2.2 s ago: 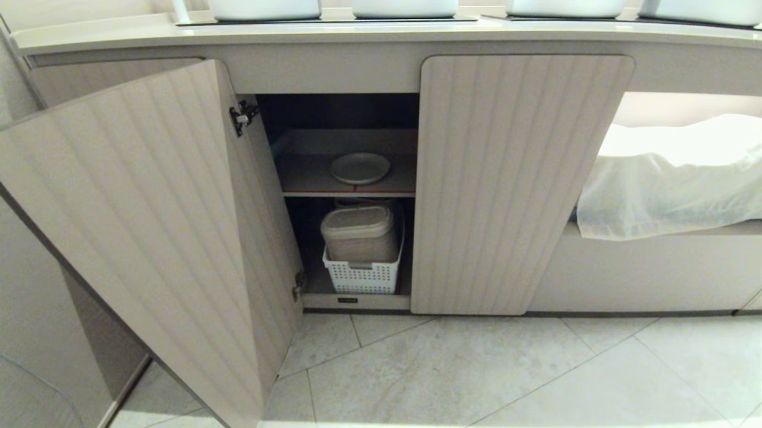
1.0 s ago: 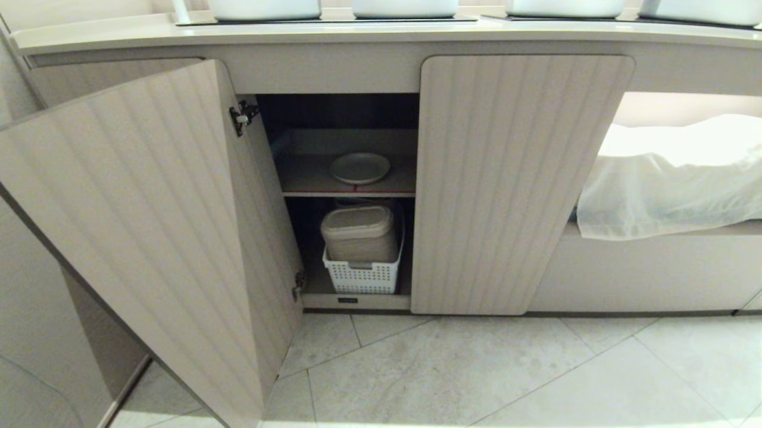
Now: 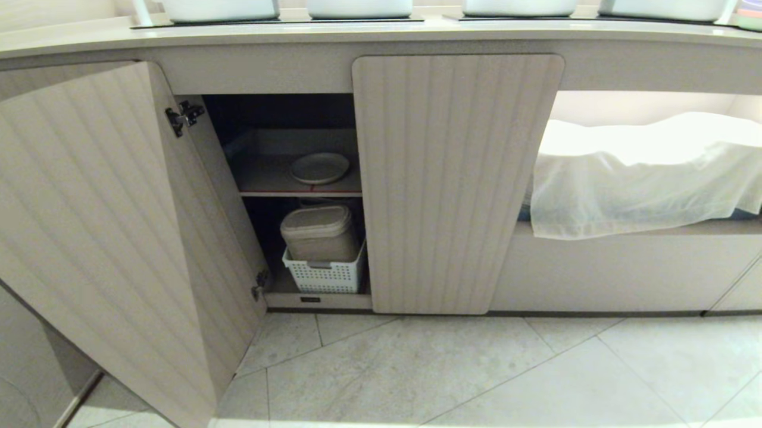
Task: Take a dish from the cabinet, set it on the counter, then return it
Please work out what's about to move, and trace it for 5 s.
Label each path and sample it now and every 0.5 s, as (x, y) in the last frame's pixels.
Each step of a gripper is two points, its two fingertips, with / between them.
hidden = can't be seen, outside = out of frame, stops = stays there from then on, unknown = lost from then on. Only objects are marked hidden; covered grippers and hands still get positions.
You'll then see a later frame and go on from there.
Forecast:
cream round plate: (320, 168) (319, 169) (318, 170) (315, 175) (310, 189) (304, 203) stops
robot's left gripper: outside outside outside outside outside outside outside outside outside outside (24, 371)/(27, 371)

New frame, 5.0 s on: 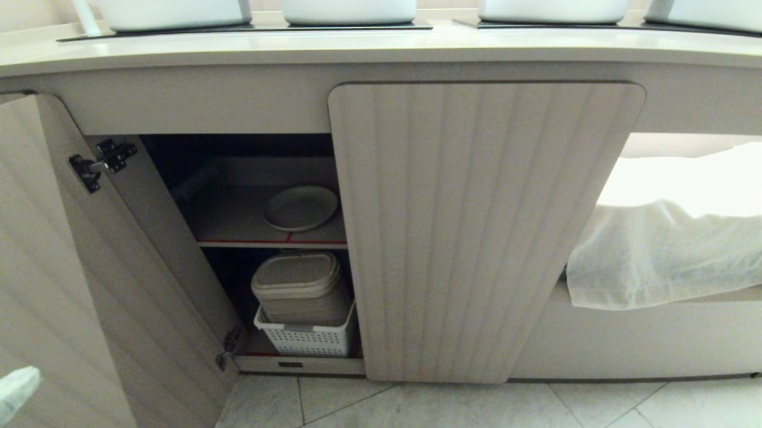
robot's left gripper: (24, 371)/(27, 371) (77, 322)/(80, 322) (133, 307)/(135, 306) (177, 283)/(178, 282) (198, 269)/(200, 268) (211, 260)/(213, 259) (218, 248)/(219, 247) (228, 231)/(230, 230) (240, 208)/(241, 208) (246, 205)/(247, 204) (249, 197)/(250, 197)

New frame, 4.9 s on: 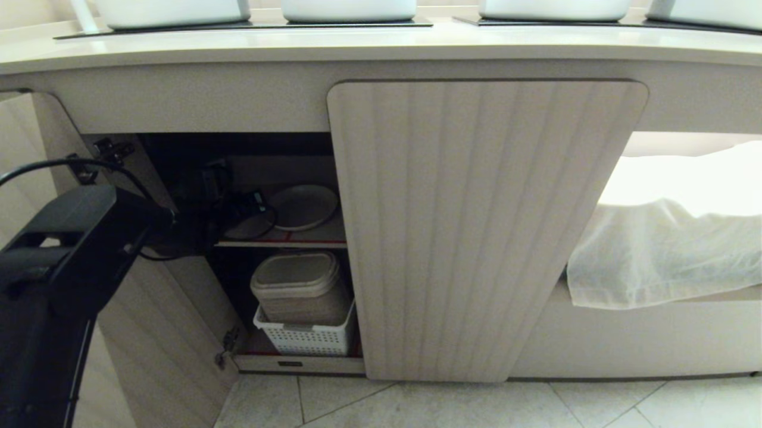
robot's left gripper: (249, 199)/(250, 198) (251, 190)/(252, 189) (252, 189)/(253, 188) (244, 190)/(260, 184) (238, 198)/(267, 189) (233, 204)/(267, 193) (233, 208)/(270, 199) (235, 209)/(273, 200) (237, 212)/(275, 204) (239, 220)/(276, 213) (239, 225)/(277, 218)

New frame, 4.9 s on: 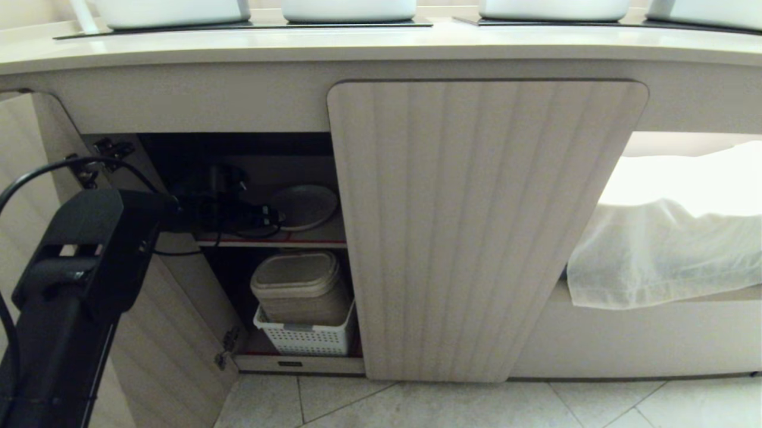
cream round plate: (301, 208) (301, 208) (301, 208) (301, 208) (301, 208) (301, 208) (300, 210) (302, 218) (300, 220) (299, 224) (296, 228)
robot's left gripper: (239, 224)/(277, 217) (238, 223)/(276, 216) (239, 228)/(277, 222) (239, 227)/(277, 221) (239, 226)/(277, 220) (240, 226)/(278, 221) (254, 223)/(266, 221) (258, 222)/(260, 221) (255, 224)/(258, 224) (252, 223)/(254, 223) (249, 226)/(251, 226)

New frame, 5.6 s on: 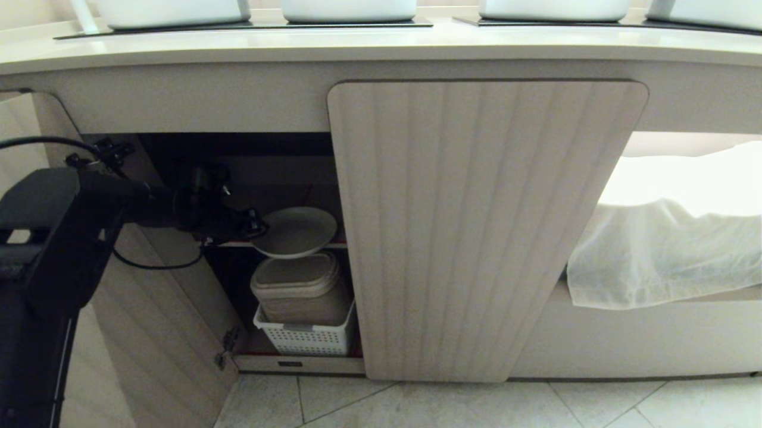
cream round plate: (294, 233) (293, 234) (293, 235) (290, 240) (288, 246) (285, 252) (278, 264) (273, 281) (266, 305) (257, 340) (254, 361)
robot's left gripper: (245, 233)/(248, 232) (244, 238)/(246, 237) (245, 238)/(247, 237) (242, 246)/(244, 245) (238, 252)/(240, 250) (235, 257)/(237, 256) (225, 271)/(227, 270) (216, 285)/(219, 284) (205, 310)/(208, 308) (191, 342)/(194, 340) (183, 353)/(187, 351)

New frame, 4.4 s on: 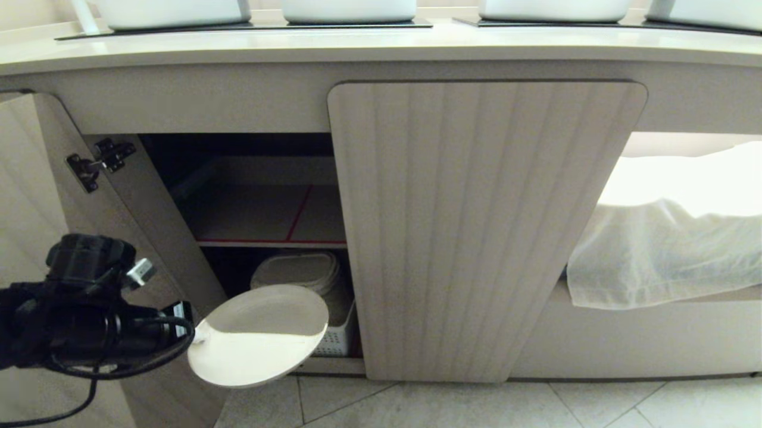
cream round plate: (258, 335) (255, 357) (252, 373) (246, 382) (240, 388) (240, 391) (235, 415) stops
robot's left gripper: (193, 336)/(196, 334) (184, 349)/(187, 347) (181, 367)/(184, 365) (171, 381)/(175, 380) (165, 387)/(168, 385) (164, 390)/(167, 388) (150, 422)/(154, 421) stops

